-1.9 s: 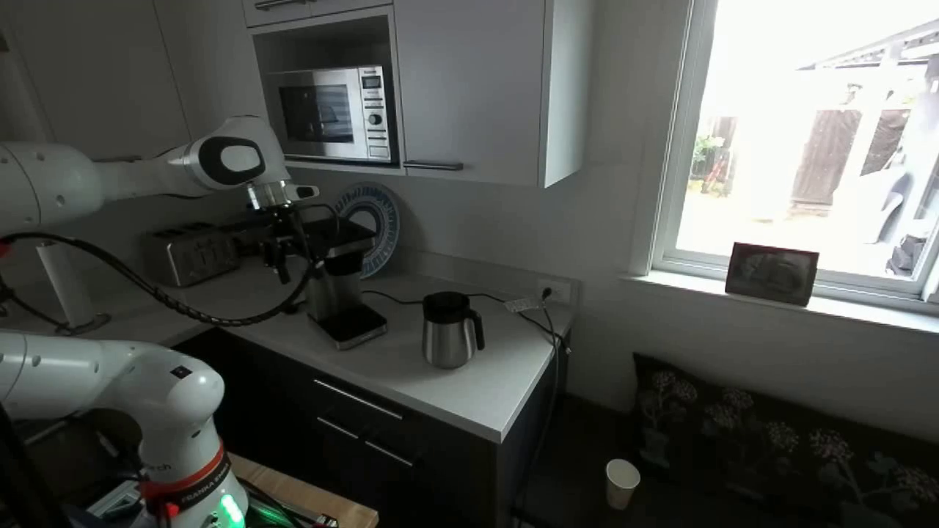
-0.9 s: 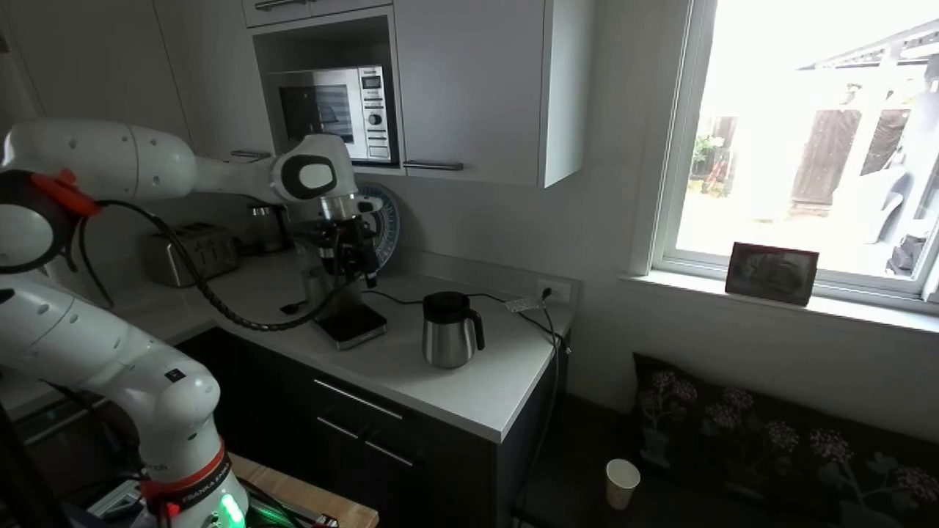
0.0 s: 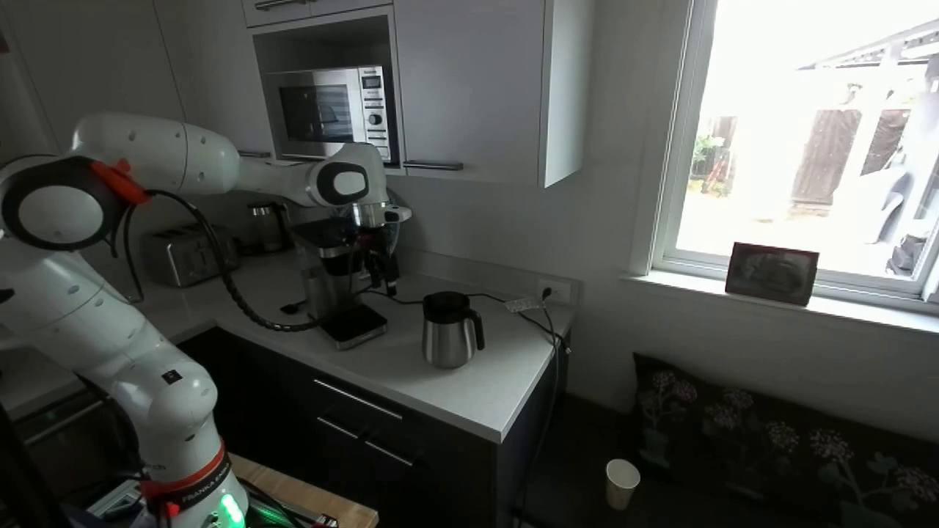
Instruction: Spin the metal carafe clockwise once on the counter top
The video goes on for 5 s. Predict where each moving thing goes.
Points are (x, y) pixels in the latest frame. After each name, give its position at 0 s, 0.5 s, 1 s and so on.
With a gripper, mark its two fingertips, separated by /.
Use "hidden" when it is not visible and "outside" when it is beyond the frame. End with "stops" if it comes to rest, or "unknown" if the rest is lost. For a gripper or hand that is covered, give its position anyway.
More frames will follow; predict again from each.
gripper: (394, 296)/(380, 289) (422, 305)/(419, 293) (438, 309)/(445, 293) (442, 309)/(452, 293) (456, 316)/(467, 298) (464, 322)/(475, 304) (468, 326)/(479, 308) (470, 324)/(477, 313) (473, 322)/(477, 316) (475, 323)/(480, 317) (474, 325)/(484, 321)

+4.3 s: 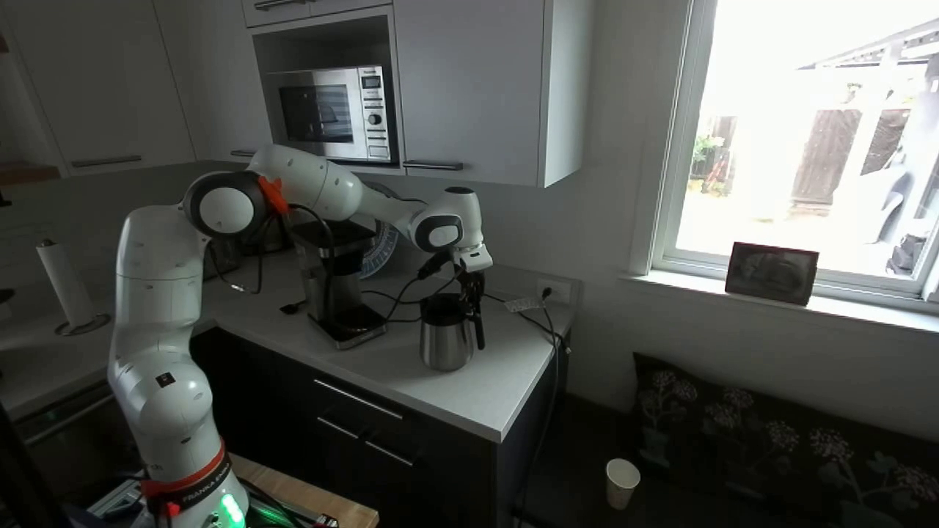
metal carafe with black lid and handle: (448, 333) (454, 332) (461, 332) (465, 331) (467, 330) (464, 333) (462, 335) stops
gripper: (473, 322)/(478, 315) (475, 324)/(483, 319) (474, 326)/(484, 322) (473, 327)/(484, 323) (466, 326)/(478, 324) (453, 329)/(465, 329) (443, 330)/(453, 331) (445, 333)/(455, 335) (446, 323)/(468, 326) (445, 299)/(477, 293) (446, 293)/(479, 278)

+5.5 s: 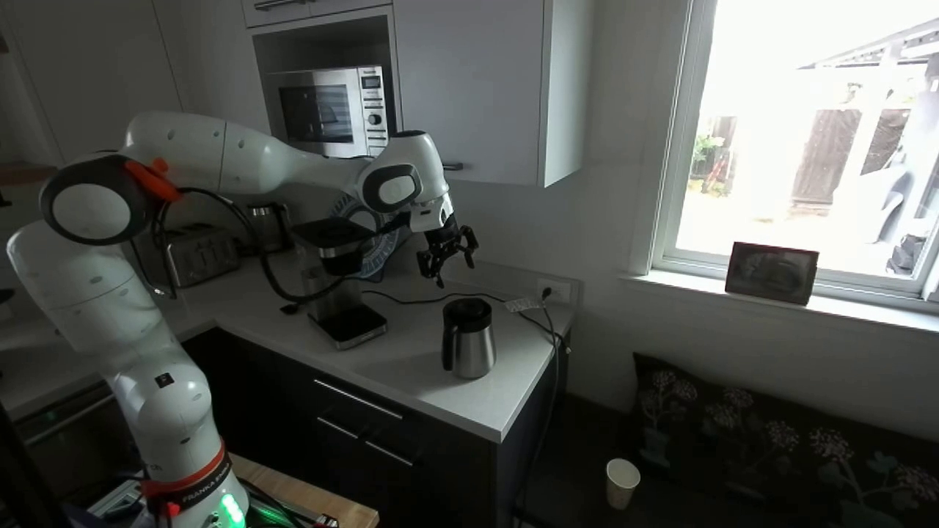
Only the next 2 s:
gripper: (443, 287)/(471, 269) (444, 284)/(470, 265) (451, 277)/(463, 254) (452, 277)/(450, 253) (447, 276)/(431, 256)

